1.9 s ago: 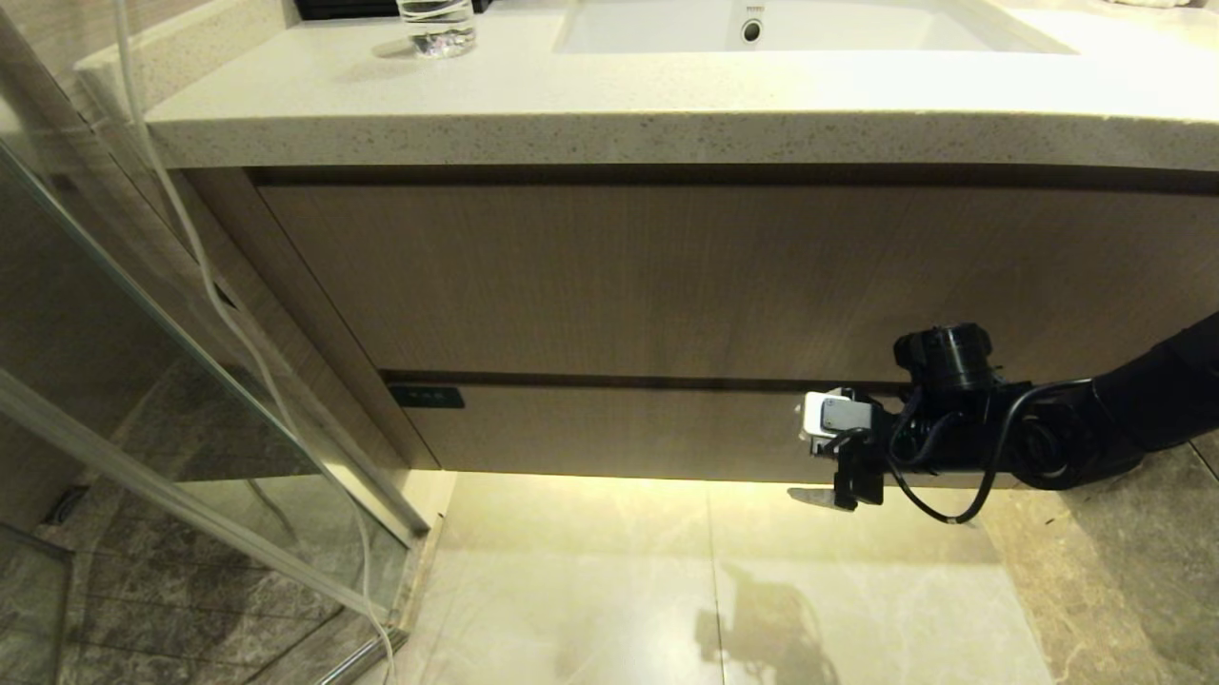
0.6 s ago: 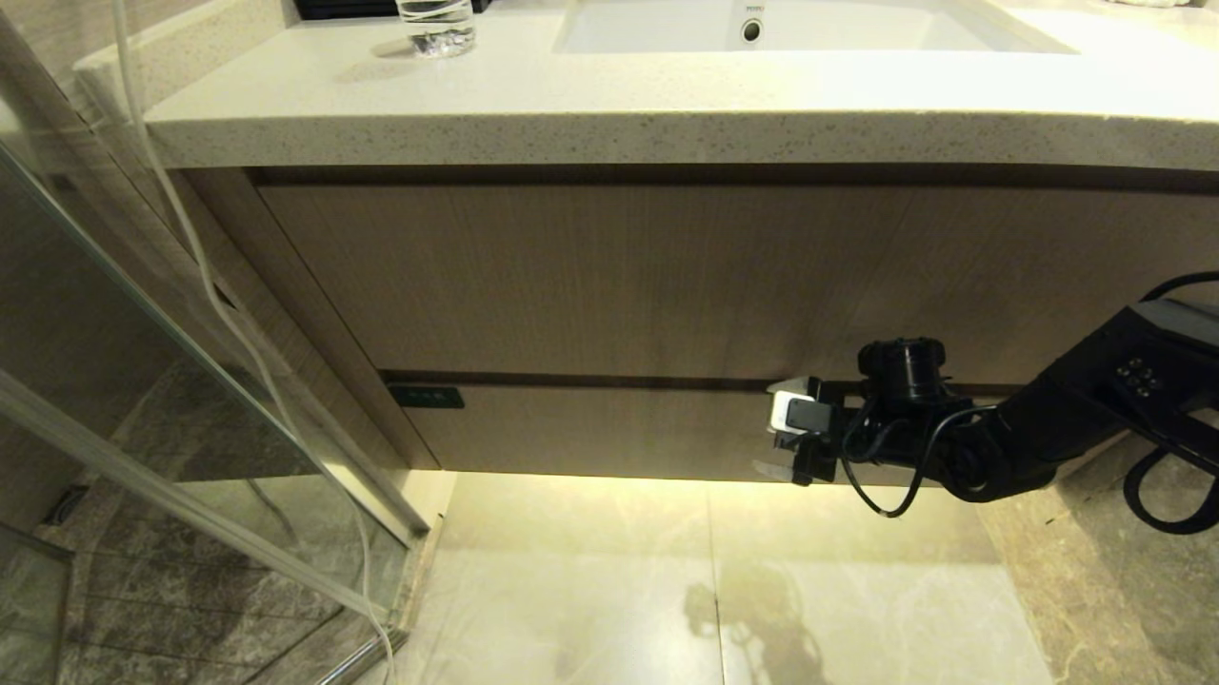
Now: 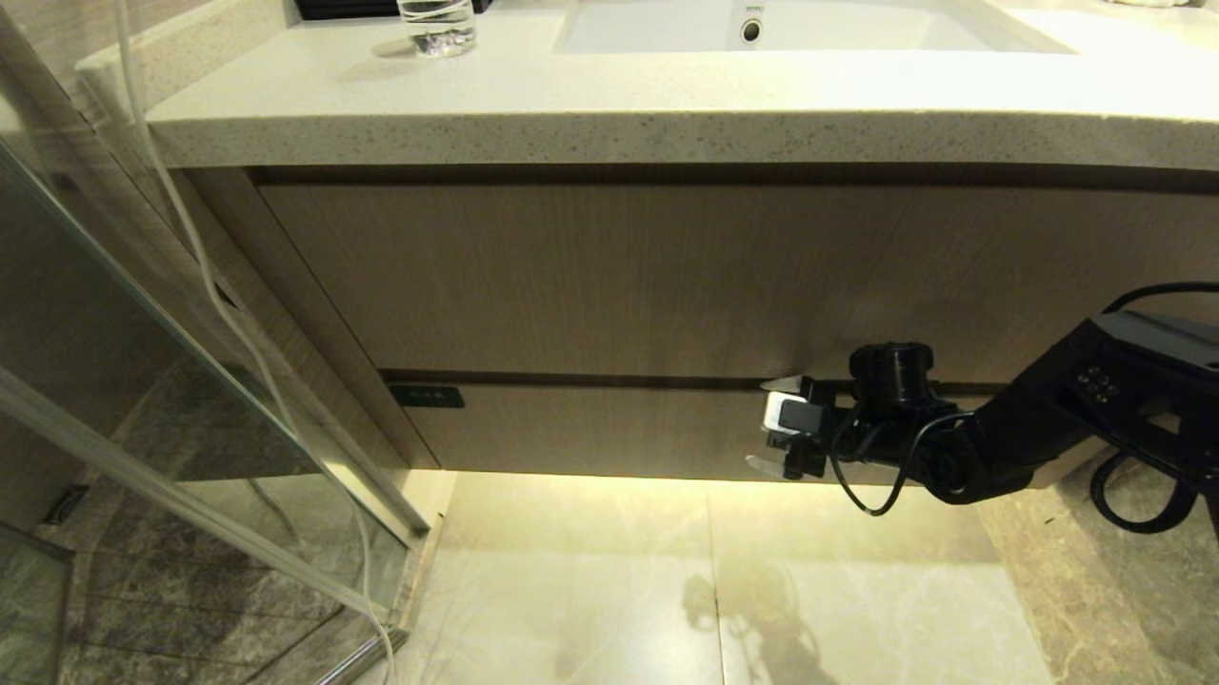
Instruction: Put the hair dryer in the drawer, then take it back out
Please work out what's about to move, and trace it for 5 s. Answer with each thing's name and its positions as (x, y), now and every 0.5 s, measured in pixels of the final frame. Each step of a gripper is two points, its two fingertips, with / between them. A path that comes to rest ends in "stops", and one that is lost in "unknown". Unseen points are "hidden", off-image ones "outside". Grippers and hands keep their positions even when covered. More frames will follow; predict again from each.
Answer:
wooden drawer: (747, 434) (747, 434) (747, 444) (747, 448) (747, 443) (747, 438) (747, 438) (747, 438) (747, 438) (748, 446) (749, 459)
robot's right gripper: (751, 443)/(766, 370) (752, 454)/(766, 381) (766, 489)/(774, 413) (779, 497)/(784, 420) (798, 508)/(802, 427) (792, 471)/(802, 390) (774, 454)/(788, 376) (764, 449)/(780, 375) (761, 456)/(778, 382) (764, 486)/(776, 412) (770, 502)/(779, 426)

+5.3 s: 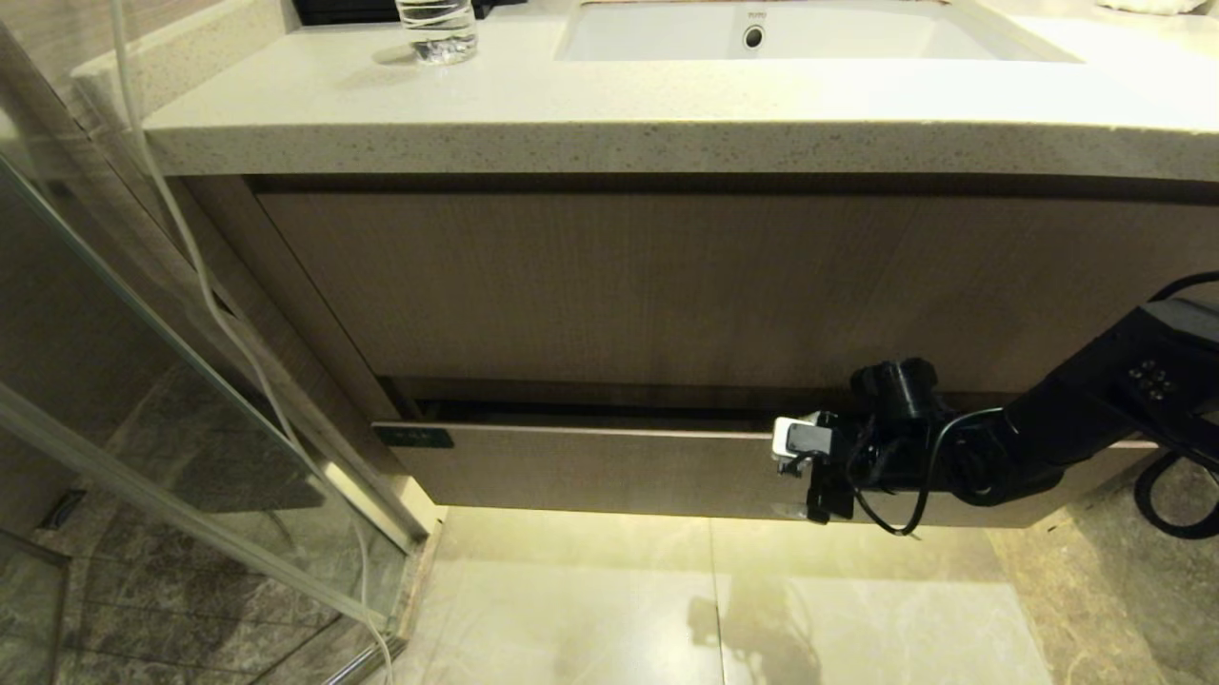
wooden drawer: (750, 466) (752, 487) (754, 507) (754, 515) (756, 528) (758, 548) (762, 570) stops
white hair dryer: hidden hidden (924, 457) (928, 465) (937, 479) (950, 509) (964, 544) (969, 559) stops
robot's right gripper: (777, 520)/(783, 442) (798, 547)/(795, 462) (876, 560)/(869, 453) (1016, 576)/(1027, 444) (1151, 594)/(1189, 496) outside outside (1150, 474)/(1151, 472) (1088, 535)/(1090, 533) (1018, 542)/(1020, 541) (975, 561)/(1004, 540)

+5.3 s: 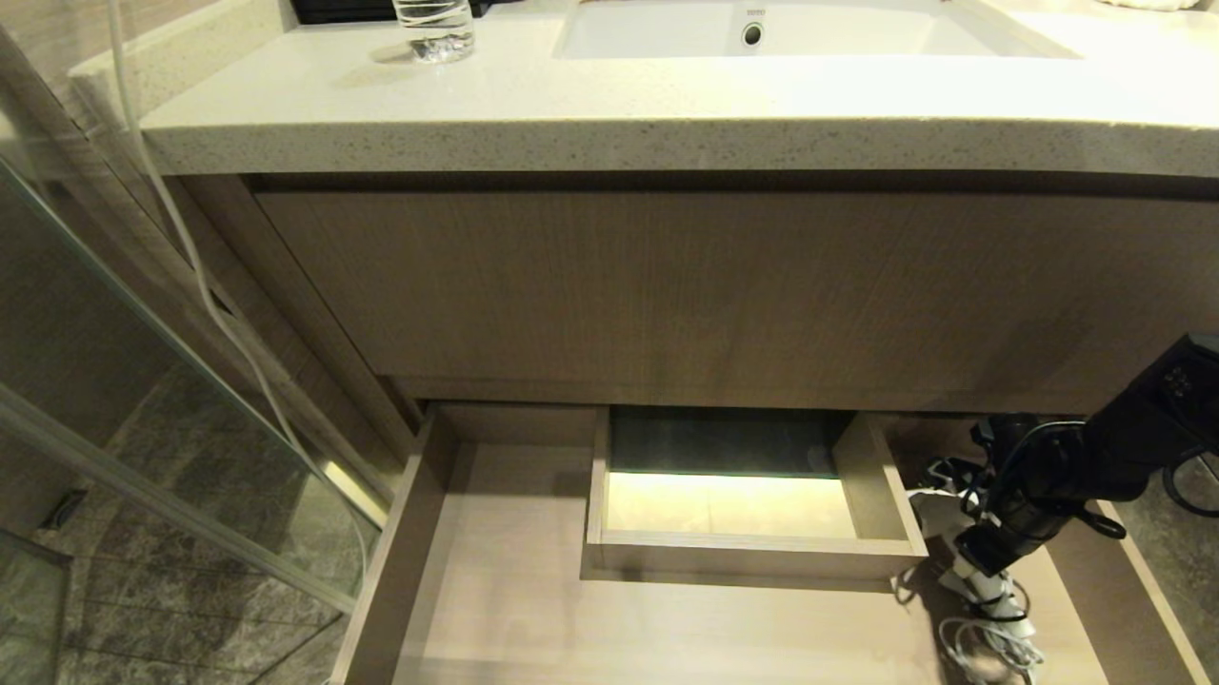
white hair dryer: (969, 559) (969, 559) (969, 559) (971, 558) (978, 551) (987, 544) (1027, 533) (1101, 505) (1200, 457) hidden hidden
robot's right gripper: (962, 560)/(1004, 530) (949, 566)/(1000, 533) (936, 572)/(989, 539) (934, 572)/(977, 545) (941, 550)/(967, 533) (960, 536)/(981, 521) (991, 539)/(1014, 522) (1083, 517)/(1111, 492) outside outside outside

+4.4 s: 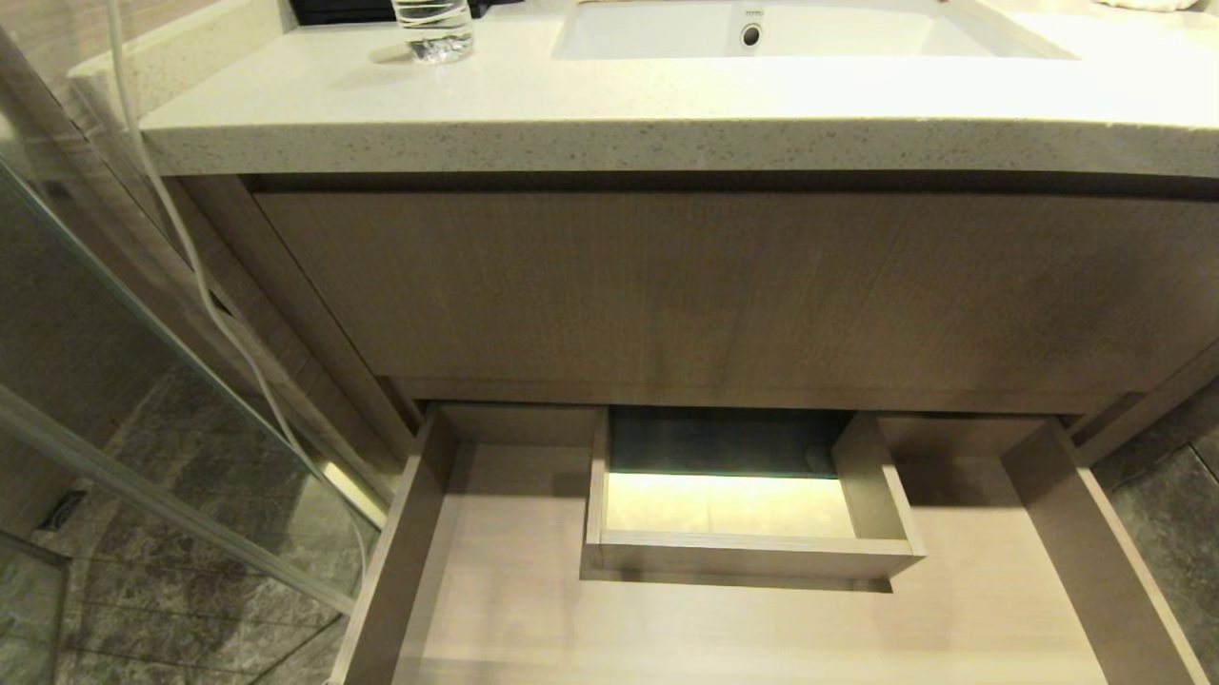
white hair dryer: hidden hidden hidden (1213, 67) (1184, 46) (1156, 27) stops

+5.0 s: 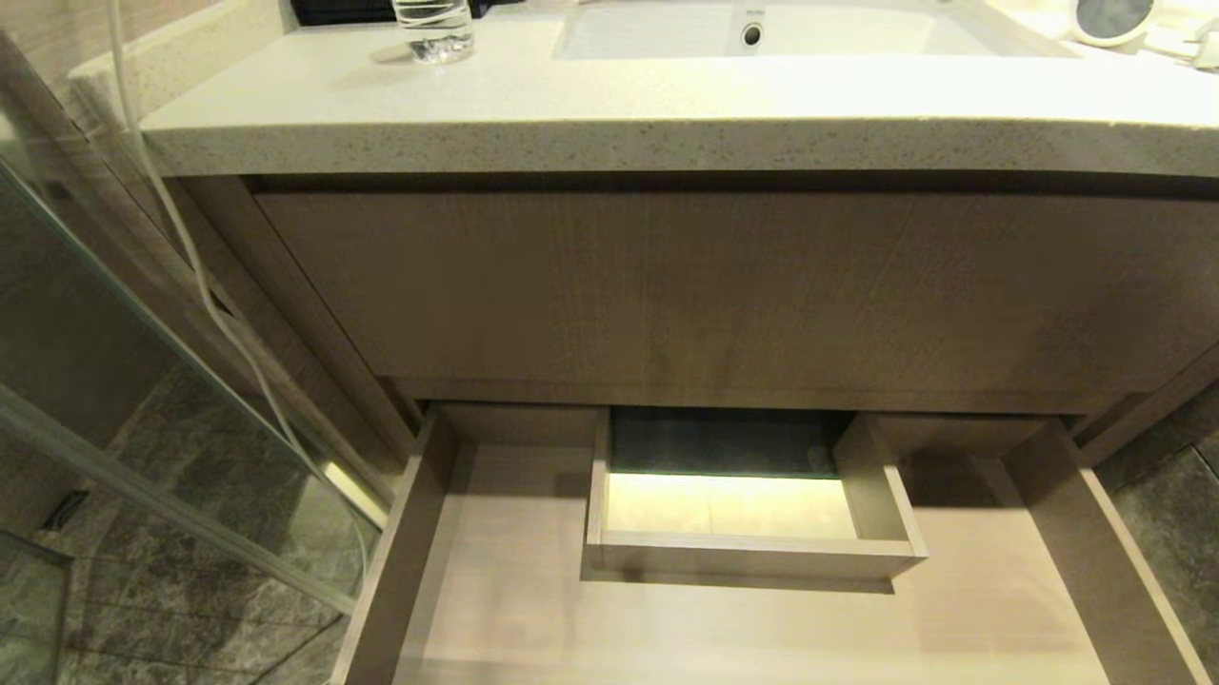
wooden drawer: (764, 578) (764, 578) (764, 578) (764, 578) (764, 576) (759, 554) (755, 501) (751, 467) (749, 451) (748, 443) (747, 441)
robot's right gripper: outside outside outside outside outside outside (1201, 561)/(1204, 560) (1208, 481)/(1210, 480) (1217, 476)/outside outside outside

